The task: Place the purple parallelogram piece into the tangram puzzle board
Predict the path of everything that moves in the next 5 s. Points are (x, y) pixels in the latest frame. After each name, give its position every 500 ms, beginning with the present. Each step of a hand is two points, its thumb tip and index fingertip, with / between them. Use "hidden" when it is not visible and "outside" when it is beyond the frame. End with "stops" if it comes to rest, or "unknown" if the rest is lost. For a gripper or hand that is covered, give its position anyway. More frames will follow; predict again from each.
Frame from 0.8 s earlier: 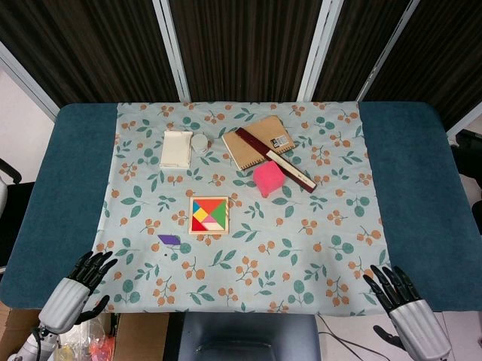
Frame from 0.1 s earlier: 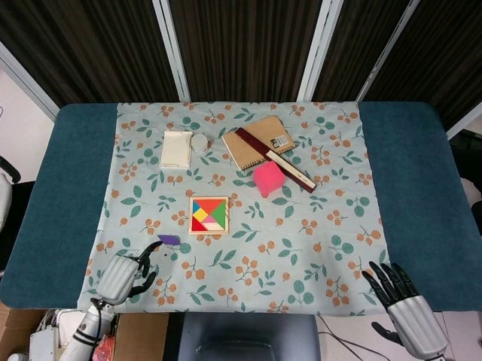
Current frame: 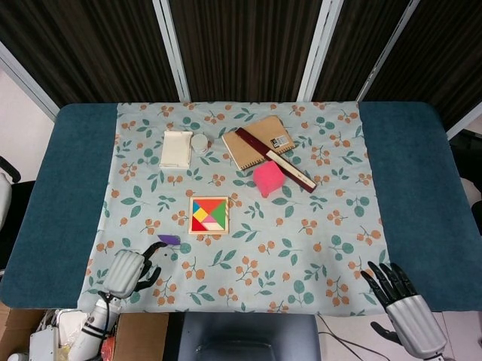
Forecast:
purple parallelogram piece: (169, 240) (169, 240) (169, 240) (170, 240) (173, 239) (194, 229) (210, 224) stops
left robot hand: (159, 268)/(167, 244) (169, 250)/(173, 230) (167, 247)/(169, 231) (167, 245)/(169, 234) (171, 243)/(172, 233) (192, 235)/(194, 223) (208, 230)/(209, 220) (213, 229)/(213, 219) (211, 230)/(212, 220) (213, 231)/(215, 215) (153, 253)/(153, 225)

